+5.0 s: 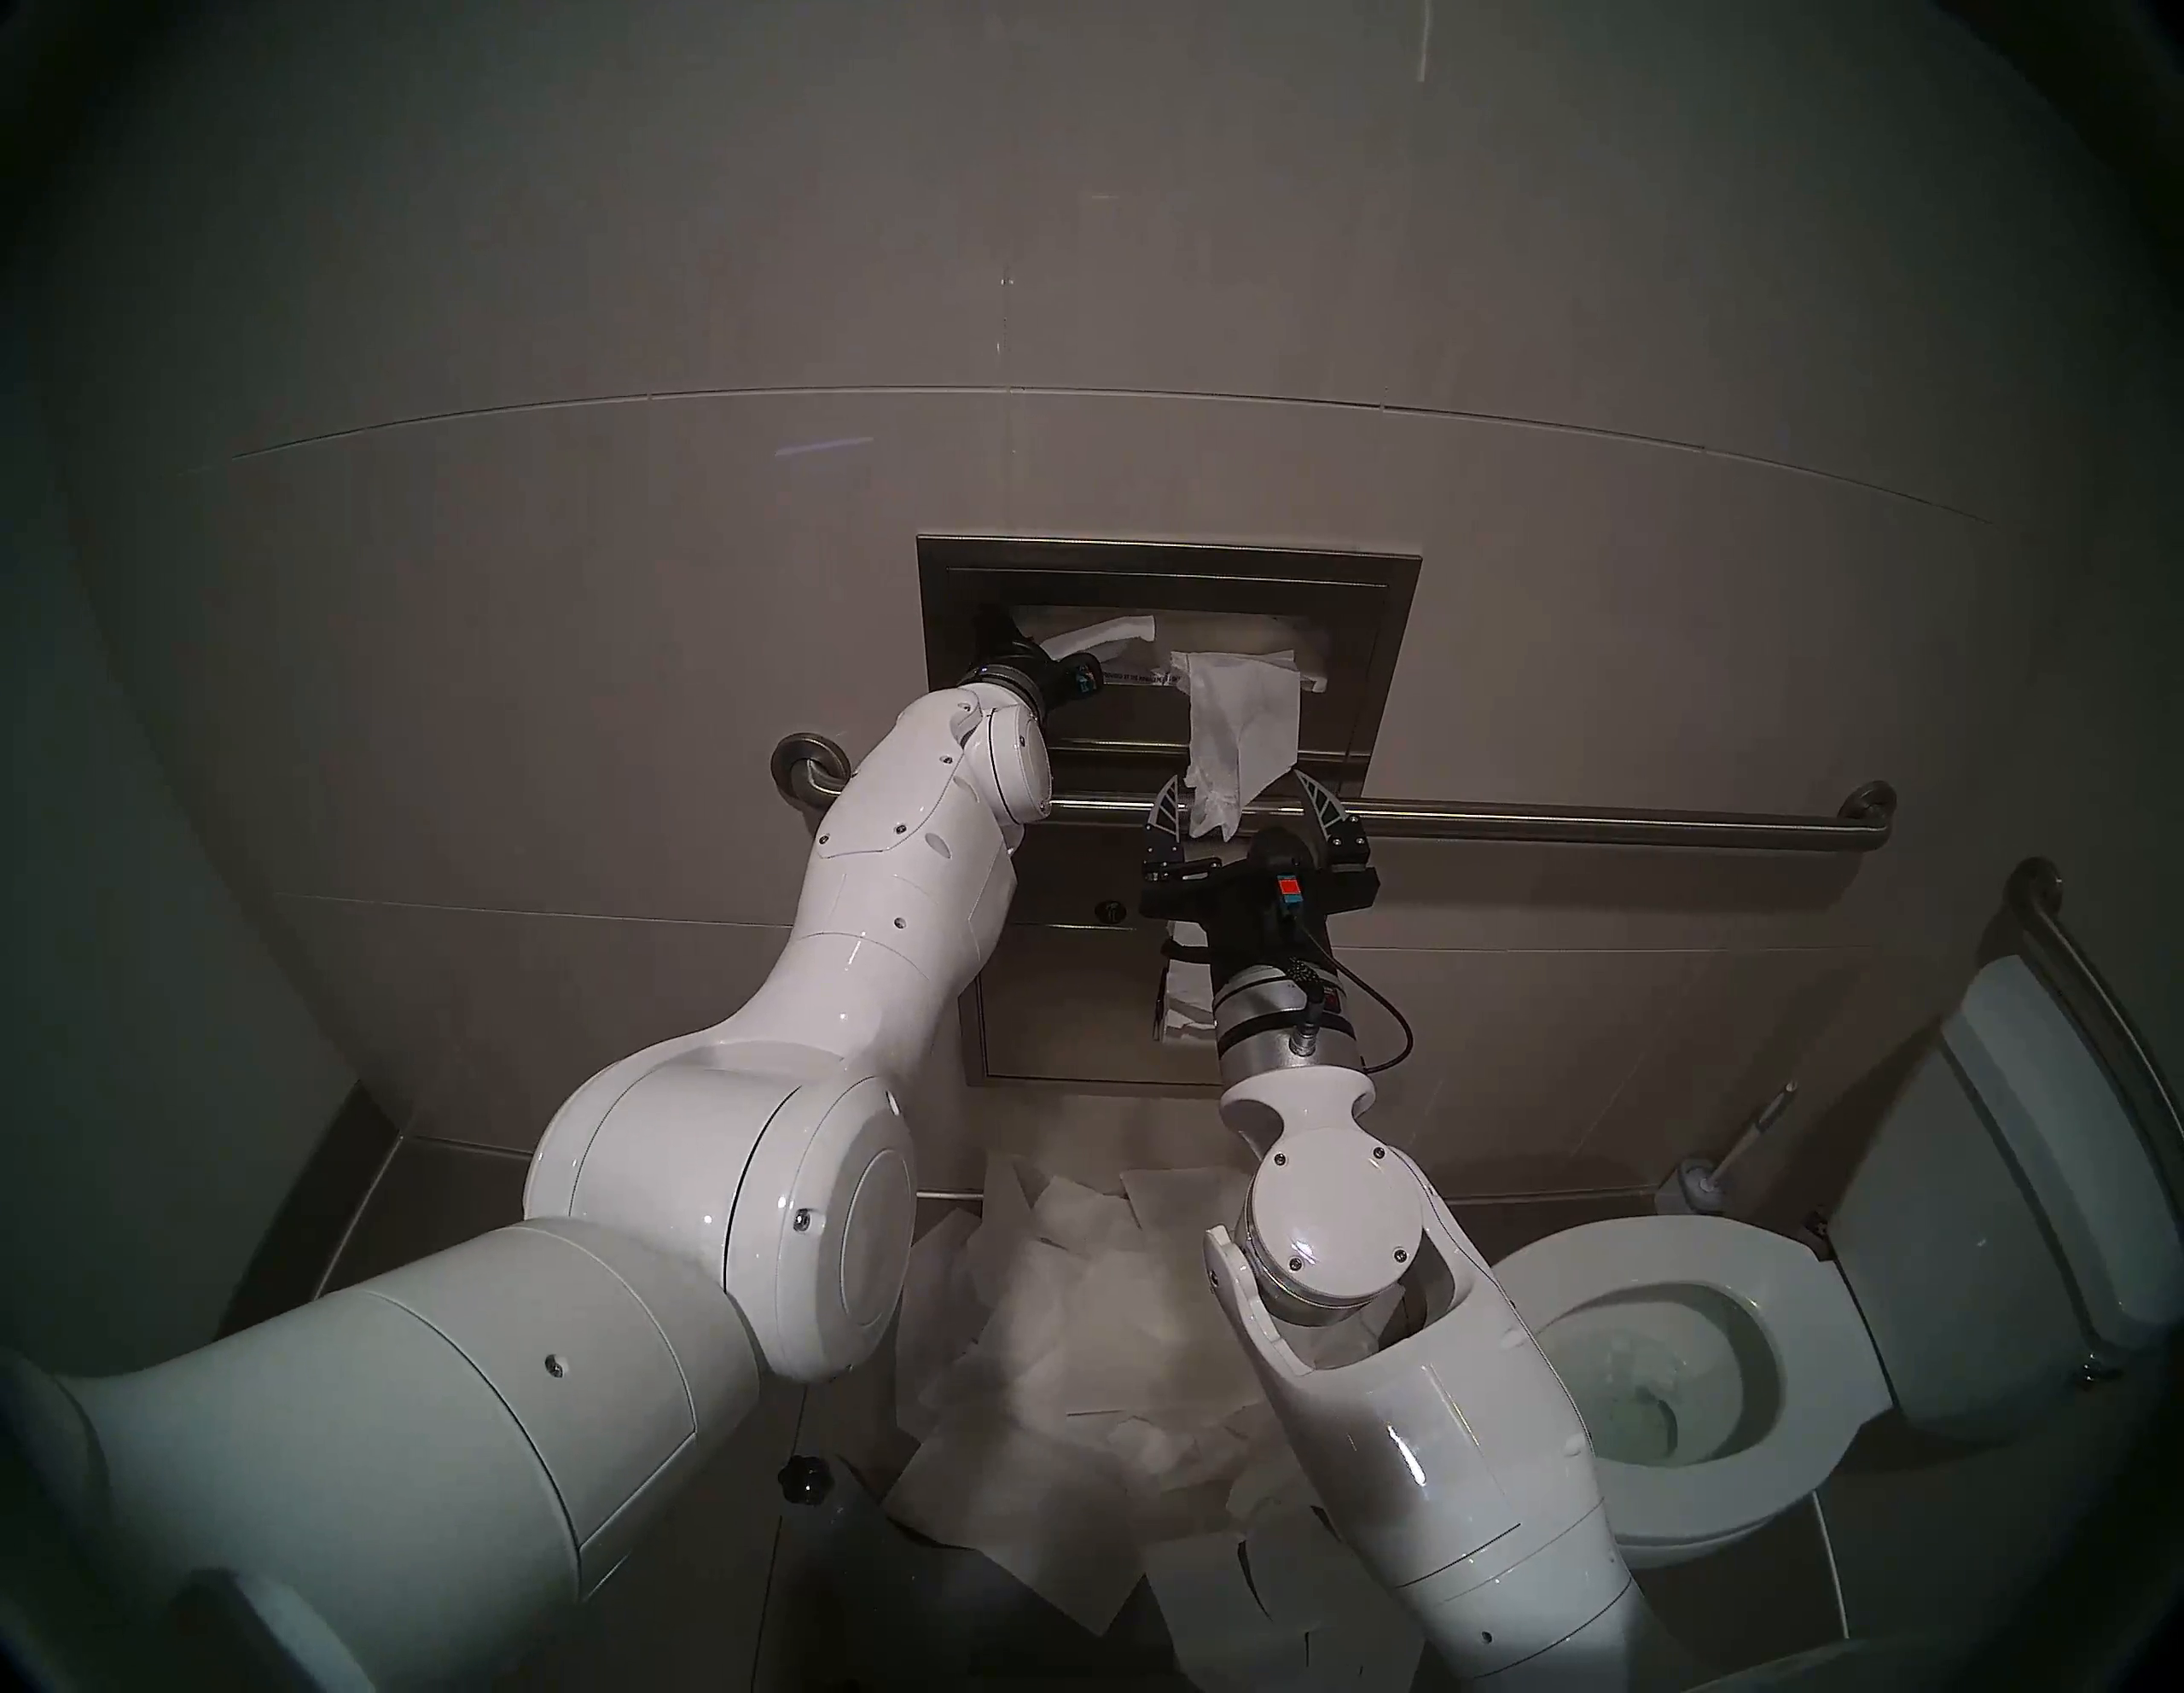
white paper toilet seat cover: (1191, 690) (1198, 693) (1197, 692) (1188, 691) (1157, 700) (1150, 686) (1099, 649) (1068, 621) (1106, 618) (1143, 543) (1136, 551)
robot's left gripper: (1028, 655)/(1028, 658) (1082, 634)/(1083, 637) (1071, 624)/(1072, 627) (1063, 620)/(1064, 623) (1007, 690)/(1009, 693) (1011, 659)/(1013, 662) (1049, 526)/(1052, 530) (1014, 433)/(1017, 437) (974, 482)/(977, 486) (954, 527)/(957, 531) (949, 556)/(951, 560)
robot's right gripper: (1300, 817)/(1184, 822) (1283, 799)/(1171, 805) (1273, 763)/(1163, 769) (1287, 722)/(1179, 727) (1270, 704)/(1165, 711) (1243, 696)/(1143, 706) (1246, 649)/(1145, 660) (1251, 574)/(1144, 586) (1221, 508)/(1218, 508) (1255, 377)/(1251, 378) (1236, 323)/(1232, 324)

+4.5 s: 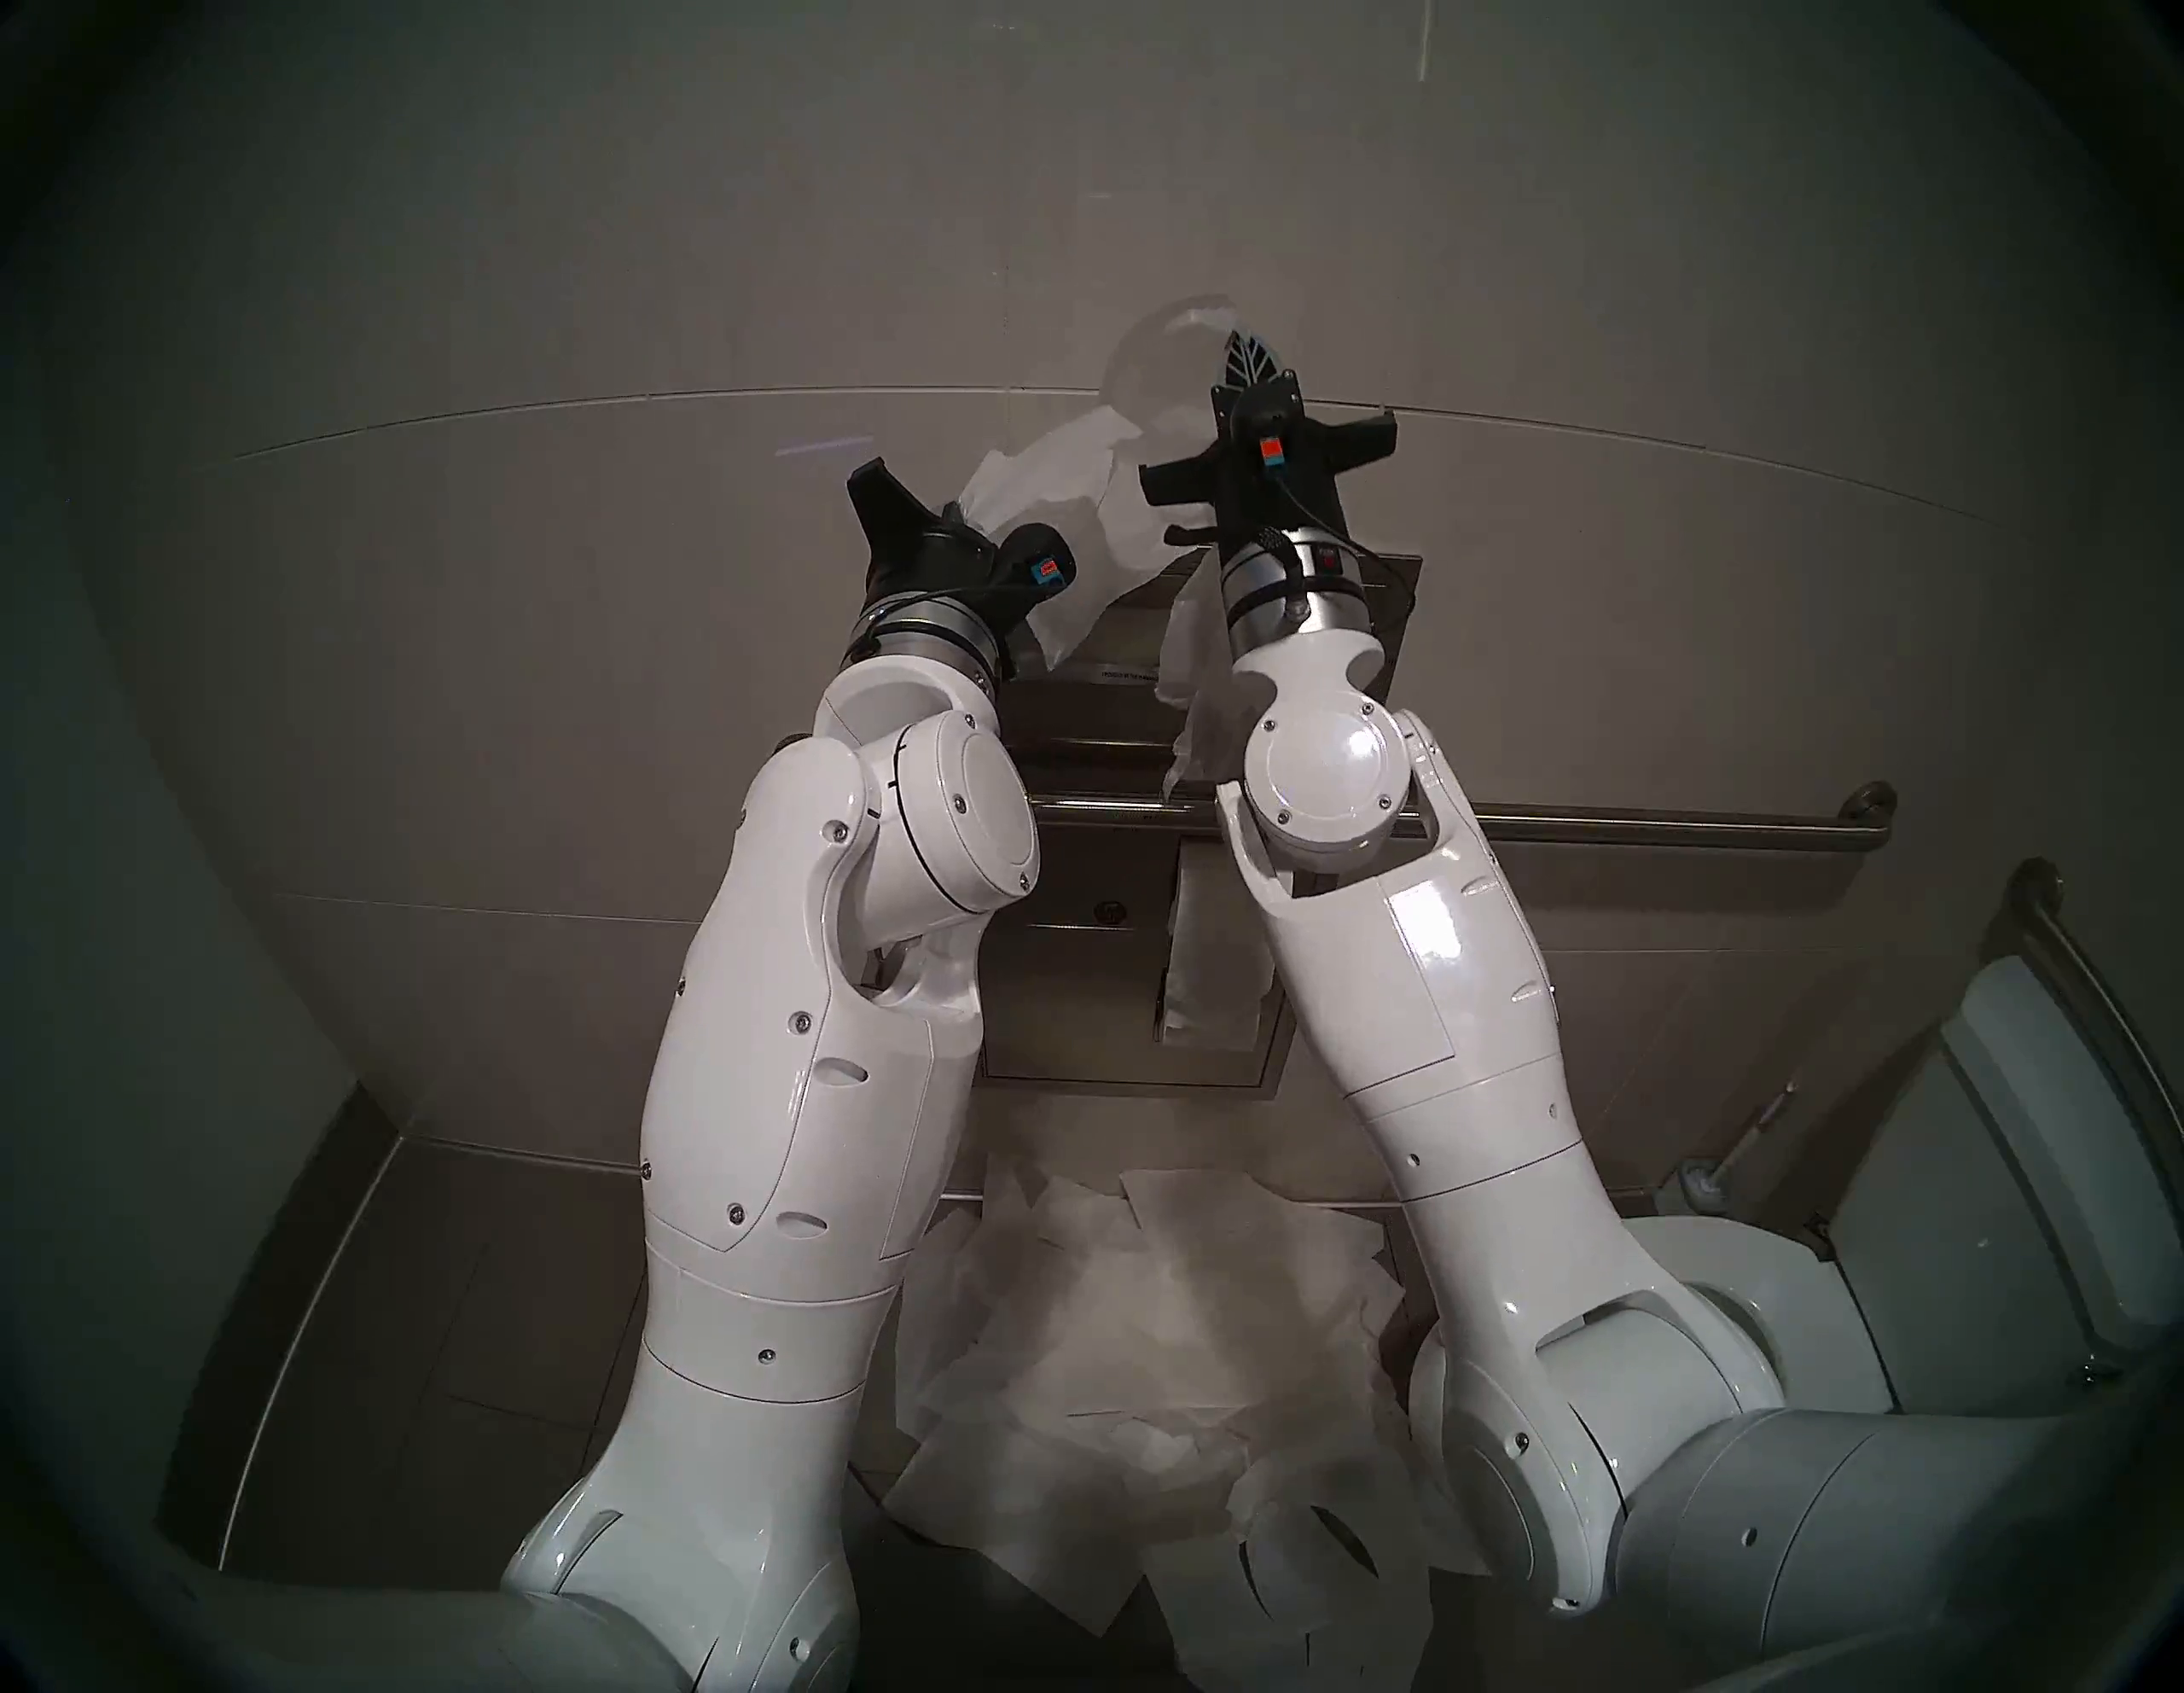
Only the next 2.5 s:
white paper toilet seat cover: (1143, 543) (1136, 551) (1129, 560) (1140, 645) (1140, 718) (1149, 745)
robot's left gripper: (954, 527)/(957, 531) (949, 556)/(951, 560) (943, 540)/(946, 544) (966, 635)/(968, 639) (987, 679)/(989, 684) (1014, 699)/(1016, 703)
robot's right gripper: (1255, 377)/(1251, 378) (1236, 323)/(1232, 324) (1265, 326)/(1262, 327) (1170, 565)/(1166, 566) (1203, 650)/(1200, 651) (1237, 684)/(1233, 685)

